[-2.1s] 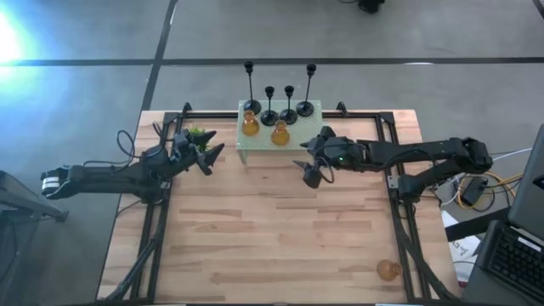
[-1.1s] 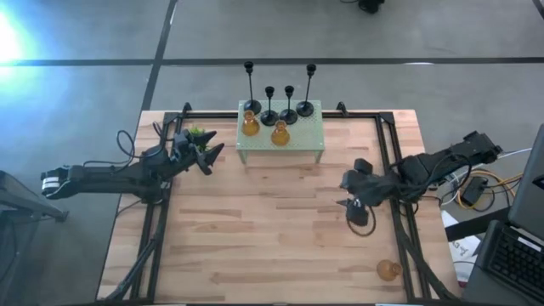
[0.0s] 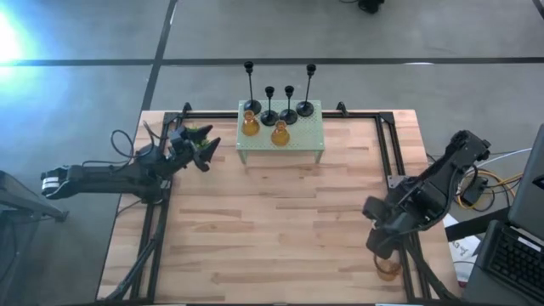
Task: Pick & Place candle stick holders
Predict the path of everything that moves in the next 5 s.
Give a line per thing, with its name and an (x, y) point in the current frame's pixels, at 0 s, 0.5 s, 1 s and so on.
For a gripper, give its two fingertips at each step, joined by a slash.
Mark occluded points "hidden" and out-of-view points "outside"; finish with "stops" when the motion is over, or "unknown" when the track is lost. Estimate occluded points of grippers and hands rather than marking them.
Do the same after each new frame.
robot's right gripper: (371, 239)/(376, 227) (388, 253)/(389, 240) (392, 253)/(388, 238) (397, 258)/(391, 243) (397, 264)/(393, 250) (398, 272)/(395, 258) (397, 271)/(394, 259) (396, 269)/(393, 257) (394, 265)/(393, 259) (392, 262)/(392, 261) (389, 266)/(388, 260)

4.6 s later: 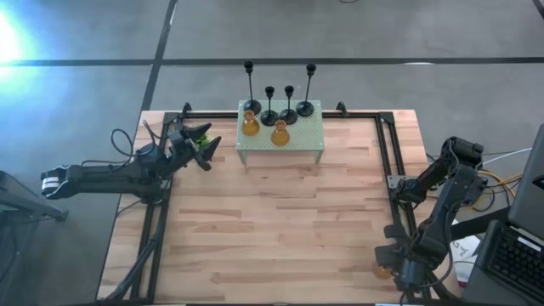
amber glass candle holder: (385, 269) (384, 266) (381, 263) (370, 255) (358, 246) (336, 222) (316, 181) (310, 153) (308, 130) stops
robot's right gripper: (391, 263)/(391, 263) (388, 265)/(387, 258) (389, 260)/(388, 259) (386, 258)/(386, 257) (370, 248)/(370, 247) (342, 224)/(342, 224) (322, 174)/(322, 174) (315, 146)/(315, 146) (312, 126)/(312, 125) (309, 125)/(310, 125) (311, 121)/(311, 121)

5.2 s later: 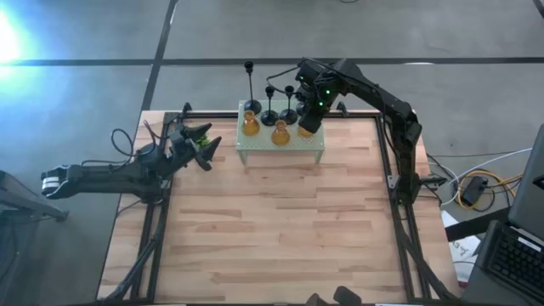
robot's right gripper: (310, 121)/(311, 121) (311, 122)/(311, 121) (312, 121)/(313, 120) (308, 120)/(311, 116) (310, 118)/(314, 111) (311, 116)/(315, 110) (313, 114)/(317, 107) (322, 116)/(324, 111) (316, 150)/(316, 150) (312, 185)/(312, 185) (334, 188)/(334, 188)

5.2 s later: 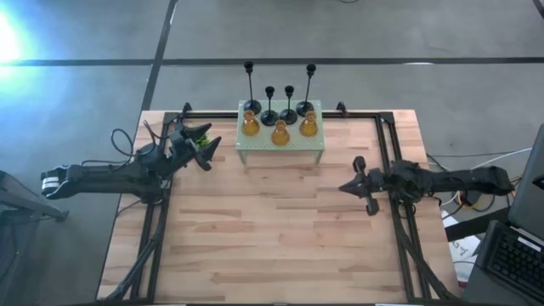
robot's left gripper: (210, 124)/(220, 136) (210, 124)/(220, 136) (210, 124)/(220, 136) (210, 124)/(220, 136) (217, 138)/(221, 150) (218, 155)/(219, 171) (214, 161)/(214, 179) (215, 169)/(214, 187) stops

